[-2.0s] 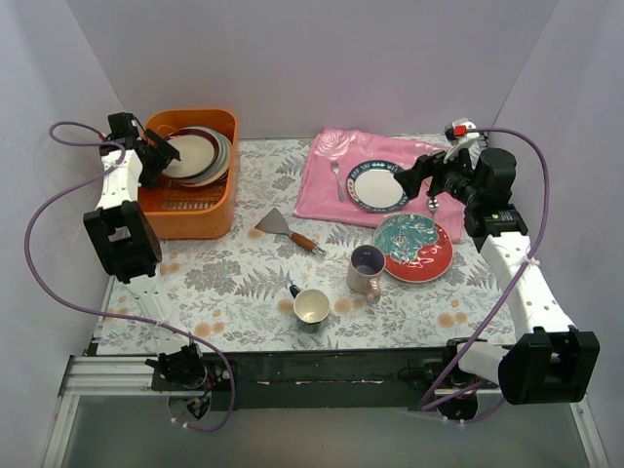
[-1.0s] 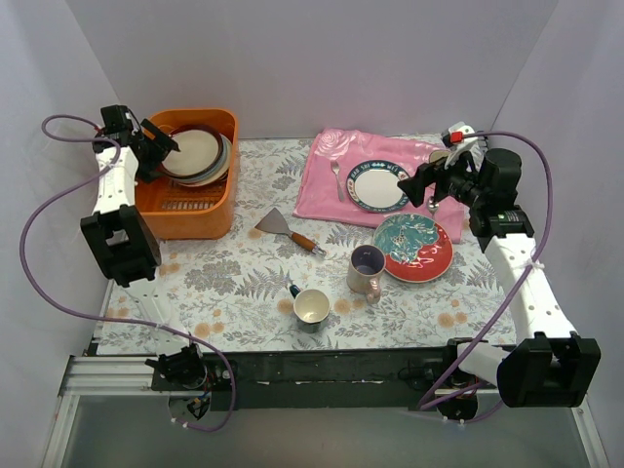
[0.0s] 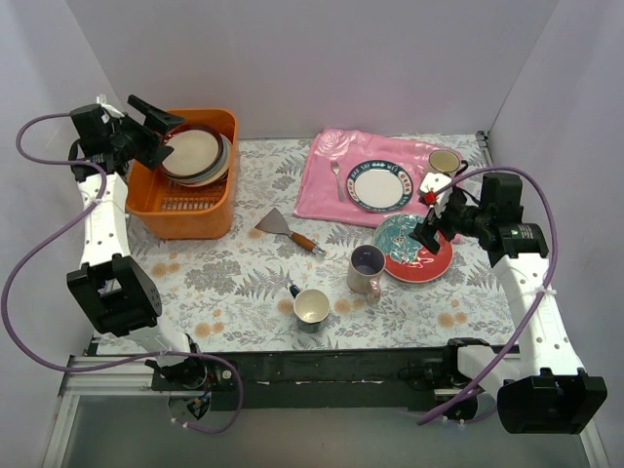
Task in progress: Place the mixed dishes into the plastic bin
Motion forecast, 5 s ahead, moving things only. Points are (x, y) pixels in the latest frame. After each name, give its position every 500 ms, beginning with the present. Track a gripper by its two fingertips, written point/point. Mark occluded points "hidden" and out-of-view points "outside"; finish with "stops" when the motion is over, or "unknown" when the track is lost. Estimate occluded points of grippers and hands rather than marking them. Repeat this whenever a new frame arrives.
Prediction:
red and teal floral plate: (412, 248) (412, 248) (412, 248) (412, 248) (412, 248) (412, 248) (412, 248) (412, 246) (408, 238) (397, 226) (386, 216)
robot's left gripper: (173, 147)/(184, 119) (204, 140)/(224, 122) (190, 135)/(213, 117) (212, 150)/(226, 132) (220, 158)/(232, 139) (220, 158)/(232, 139) (221, 158)/(232, 139) (228, 152)/(236, 133) (266, 160)/(271, 139) (313, 192)/(322, 166) (340, 203)/(354, 177)
robot's right gripper: (409, 233)/(426, 201) (412, 259)/(425, 226) (413, 278)/(416, 244) (413, 286)/(415, 253) (415, 293)/(414, 264) (411, 286)/(409, 270) (410, 282)/(410, 278) (413, 275)/(413, 272) (412, 256)/(412, 256) (406, 237)/(406, 237) (396, 228)/(396, 228)

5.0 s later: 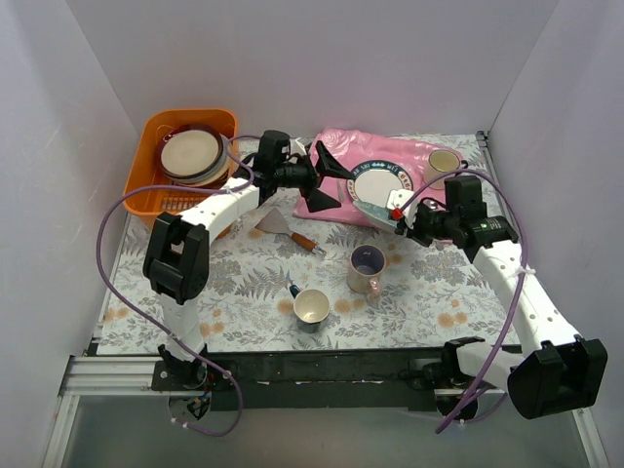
red and teal floral plate: (384, 216) (380, 210) (377, 204) (368, 190) (350, 165) (283, 131) (222, 120) (194, 122) (189, 128) (184, 134) (184, 138)
robot's left gripper: (341, 205)/(355, 178) (340, 216)/(358, 191) (347, 208)/(352, 201) (349, 201)/(350, 199) (319, 172)/(320, 170) (254, 141)/(255, 139) (193, 143)/(194, 141) (175, 141)/(175, 139) (171, 148)/(171, 146) (170, 156)/(171, 154) (169, 156)/(169, 153)
robot's right gripper: (395, 229)/(395, 229) (385, 224)/(385, 224) (378, 223)/(378, 223) (377, 220)/(377, 218) (368, 219)/(378, 185) (371, 205)/(390, 173) (387, 197)/(412, 174) (392, 196)/(417, 175) stops

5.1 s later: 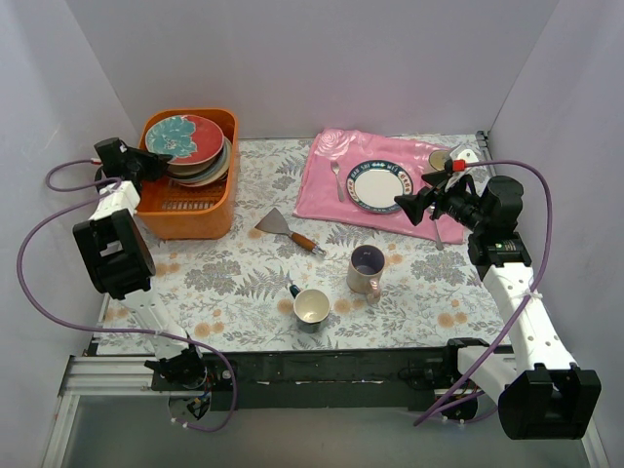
red and teal floral plate: (184, 139) (183, 140) (184, 146) (185, 150) stops
robot's left gripper: (170, 158)/(170, 155) (169, 157)/(169, 150) (168, 164)/(170, 147) (170, 174)/(175, 152) (171, 177)/(178, 155) (174, 186)/(183, 164) (177, 200)/(186, 177) (162, 176)/(173, 152) (159, 159)/(172, 130) (182, 124)/(211, 112) (188, 144)/(217, 134)
robot's right gripper: (396, 196)/(422, 176) (396, 196)/(422, 176) (397, 194)/(422, 175) (395, 195)/(420, 176) (395, 194)/(420, 175) (394, 198)/(418, 179) (393, 201)/(416, 181) (388, 214)/(407, 191) (385, 232)/(399, 205) (370, 252)/(374, 221) (366, 257)/(365, 231)

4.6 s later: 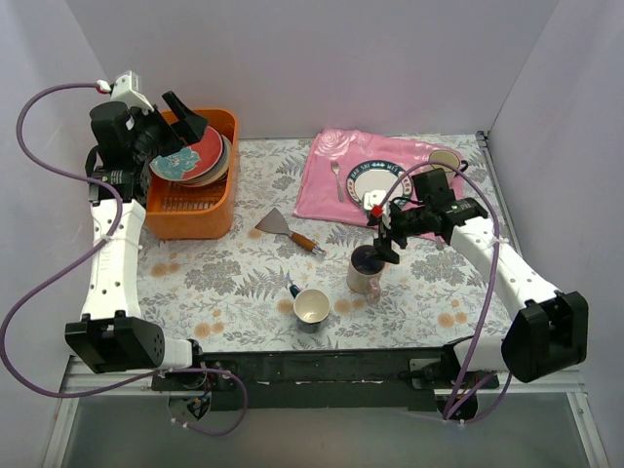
tall pink mug with purple interior: (366, 270) (366, 271) (366, 271) (370, 265) (372, 241) (376, 214) (377, 213) (377, 212) hidden hidden hidden
robot's left gripper: (176, 131)/(207, 119) (197, 149)/(224, 140) (222, 167)/(242, 157) (246, 174)/(264, 164) (273, 181)/(290, 170) (320, 184)/(345, 177) (351, 205)/(382, 213) (363, 212)/(387, 227) (361, 219)/(373, 228) (360, 225)/(364, 228) (351, 224)/(356, 228)
robot's right gripper: (366, 256)/(367, 226) (366, 257)/(364, 234) (365, 252)/(364, 247) (368, 248)/(368, 248) (380, 215)/(380, 215) (391, 195)/(391, 195) (393, 194)/(393, 194) (394, 195)/(394, 195) (393, 195)/(393, 195) (393, 192)/(393, 192) (383, 194)/(389, 191)

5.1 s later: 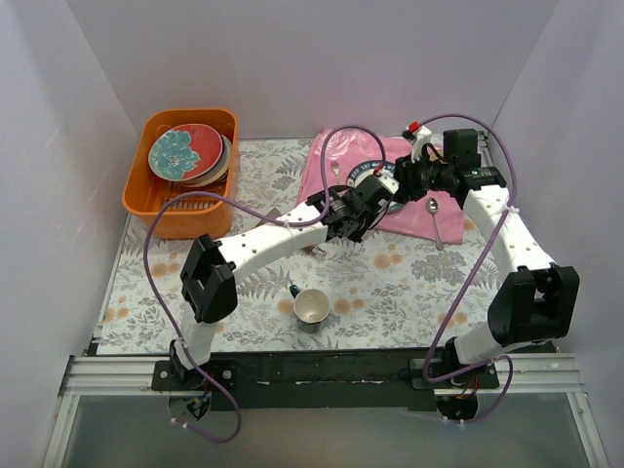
tall pink mug with purple interior: hidden (329, 192) (252, 148) (185, 133) (179, 142) (170, 138) (167, 135) stops
robot's left gripper: (348, 223)/(353, 227) (314, 206)/(319, 208) (236, 156)/(243, 155) (180, 151)/(185, 148) (175, 160)/(180, 158) (166, 149)/(172, 147) (166, 148)/(176, 142) (158, 146)/(183, 131) (145, 132)/(175, 113) (162, 144)/(191, 124) (184, 159)/(211, 141)
robot's right gripper: (381, 194)/(389, 190) (381, 191)/(394, 180) (383, 192)/(396, 181) (385, 193)/(397, 182) (384, 199)/(395, 186) (385, 201)/(395, 187) (386, 207)/(396, 194) (386, 207)/(397, 194) (387, 210)/(397, 195) (388, 220)/(396, 201) (388, 231)/(393, 208)

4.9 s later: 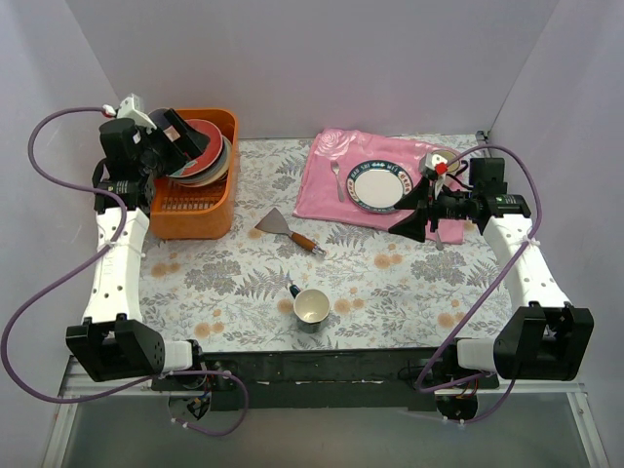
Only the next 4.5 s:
dark teal mug with cream interior: (311, 309) (311, 309) (311, 309) (311, 309) (311, 309) (311, 309) (316, 308) (315, 290) (285, 217) (241, 147)
robot's left gripper: (180, 155)/(207, 137) (206, 173)/(228, 158) (252, 200)/(272, 195) (304, 266)/(329, 275) (319, 281)/(337, 306) (313, 278)/(326, 299) (311, 287)/(317, 298) (312, 283)/(313, 284) (276, 207)/(277, 207) (226, 142)/(228, 142)
robot's right gripper: (388, 228)/(394, 206) (385, 237)/(388, 212) (381, 244)/(383, 218) (381, 248)/(383, 222) (384, 249)/(388, 224) (385, 249)/(390, 224) stops

